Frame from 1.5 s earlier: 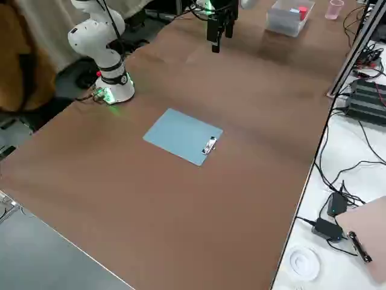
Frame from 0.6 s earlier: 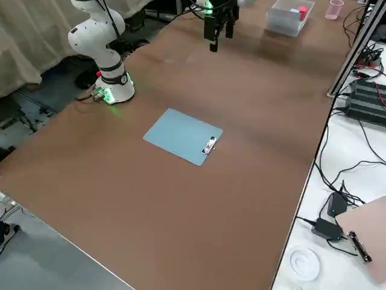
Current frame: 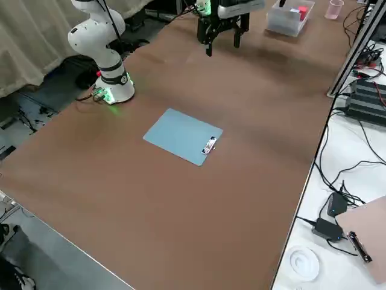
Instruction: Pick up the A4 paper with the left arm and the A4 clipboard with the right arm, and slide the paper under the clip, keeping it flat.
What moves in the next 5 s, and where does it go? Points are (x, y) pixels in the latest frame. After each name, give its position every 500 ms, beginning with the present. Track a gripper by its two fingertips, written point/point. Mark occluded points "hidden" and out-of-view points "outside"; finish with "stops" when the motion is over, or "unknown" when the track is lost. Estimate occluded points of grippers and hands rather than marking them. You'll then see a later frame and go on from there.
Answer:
white A4 paper sheet: (285, 18) (285, 18) (285, 18) (285, 18) (285, 18) (286, 16) (287, 14) (288, 10) (289, 5) (291, 2) (292, 1)
robot's left gripper: (281, 4)/outside (283, 14)/(288, 2) (281, 19)/(286, 9) (283, 19)/(287, 10) (283, 19)/(286, 13) (285, 15)/(285, 15) outside outside outside outside outside
robot's right gripper: (210, 55)/(234, 47) (206, 79)/(232, 77) (208, 117)/(231, 120) (206, 127)/(225, 133) (206, 138)/(224, 144) (206, 142)/(223, 148) (205, 143)/(222, 149) (205, 143)/(221, 149) (206, 144)/(221, 149) (206, 144)/(219, 149) (209, 146)/(217, 149)

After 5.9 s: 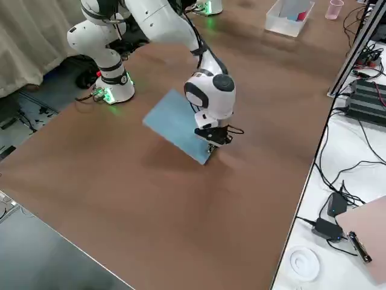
blue clipboard: (185, 126) (208, 108) (228, 90) (242, 70) (246, 64) (249, 61) (251, 60) (251, 63) (250, 65) (250, 66) (251, 68)
white A4 paper sheet: (294, 1) (293, 1) (293, 1) (293, 1) (292, 2) (291, 4) (291, 6) (293, 10) stops
robot's right gripper: (215, 146)/(216, 146) (232, 135)/(233, 136) (263, 106)/(264, 106) (273, 84)/(274, 84) (277, 72)/(278, 72) (276, 67)/(277, 67) (278, 69)/(278, 69) (276, 72)/(277, 72) (275, 71)/(280, 71) (272, 71)/(285, 69) (269, 71)/(283, 69)

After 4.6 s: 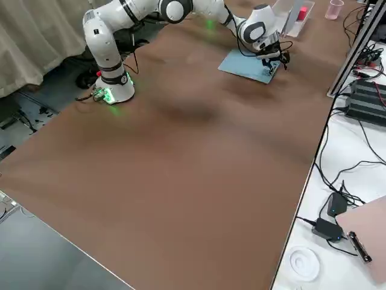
white A4 paper sheet: (293, 11) (292, 12) (289, 14) (284, 18) (273, 25) (258, 33) (259, 42) (257, 48) (249, 51) (242, 54) (248, 56)
robot's left gripper: outside outside outside outside outside (267, 10)/(267, 10) (269, 17)/(269, 17) (246, 33)/(245, 33) (240, 33)/(240, 33) (236, 34)/(236, 34) (241, 37)/(241, 37)
robot's right gripper: (272, 71)/(285, 69) (267, 70)/(282, 68) (267, 62)/(283, 58) (271, 57)/(286, 50) (252, 53)/(266, 43) (227, 46)/(241, 35) (217, 57)/(230, 43) (218, 52)/(230, 38) (209, 51)/(222, 38) stops

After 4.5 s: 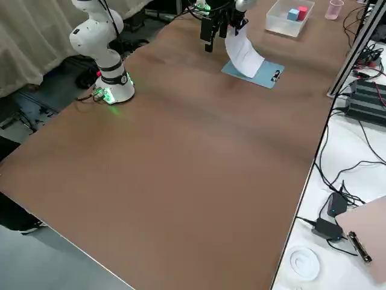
white A4 paper sheet: (242, 54) (248, 56) (253, 58) (256, 60) (257, 63) (258, 65) (255, 66) (250, 66) stops
robot's left gripper: (236, 34)/(236, 34) (241, 37)/(241, 37) (244, 38)/(244, 38) (252, 40)/(252, 40) (254, 42)/(253, 42) (252, 45)/(252, 45) (256, 45)/(251, 44) (263, 41)/(248, 39) (272, 13)/(256, 12) outside outside

